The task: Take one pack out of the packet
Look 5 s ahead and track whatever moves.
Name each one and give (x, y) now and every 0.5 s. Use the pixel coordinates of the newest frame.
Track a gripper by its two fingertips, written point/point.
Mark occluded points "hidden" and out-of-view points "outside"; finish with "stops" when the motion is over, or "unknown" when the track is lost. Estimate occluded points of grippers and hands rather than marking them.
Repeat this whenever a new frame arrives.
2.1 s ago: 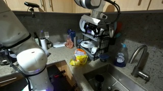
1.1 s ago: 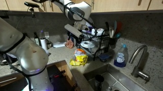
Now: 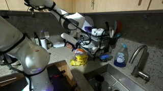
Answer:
gripper: (72, 51)/(65, 47) (76, 55)/(70, 51) (75, 60)/(69, 56) (75, 61)/(69, 59) (79, 61)/(73, 58) (79, 62)/(73, 59) (79, 60)/(74, 58) (79, 62)/(75, 61) (78, 63)/(76, 62) (76, 62)/(76, 62) (78, 59)/(78, 59)

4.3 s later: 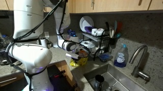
yellow and orange plastic packet: (80, 58) (80, 57) (80, 54) (79, 52) (78, 50) (77, 48) (76, 46) (75, 47) (75, 49) (75, 52) (75, 54)
small yellow noodle pack: hidden hidden hidden (79, 50) (79, 49) (78, 45) (77, 41) (76, 38) (76, 41) (76, 47) (78, 52)
gripper: (76, 62)/(76, 62) (77, 62)/(77, 62) (78, 56)/(78, 56) (77, 50)/(77, 50) (76, 47)/(76, 47) (75, 42)/(75, 42) (74, 36)/(74, 36) (74, 32)/(74, 32) (74, 38)/(74, 37) (75, 44)/(75, 44) (76, 48)/(76, 48)

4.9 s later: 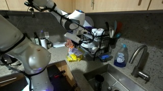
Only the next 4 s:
small yellow noodle pack: (77, 52) (81, 54) (86, 56) (87, 58) (86, 60) (84, 63) stops
gripper: (76, 47)/(76, 47) (80, 50)/(80, 50) (83, 52)/(83, 52) (84, 57)/(84, 57) (82, 60)/(82, 60) (79, 61)/(76, 60) (76, 57)/(68, 55) (71, 53)/(62, 50) (71, 51)/(64, 47)

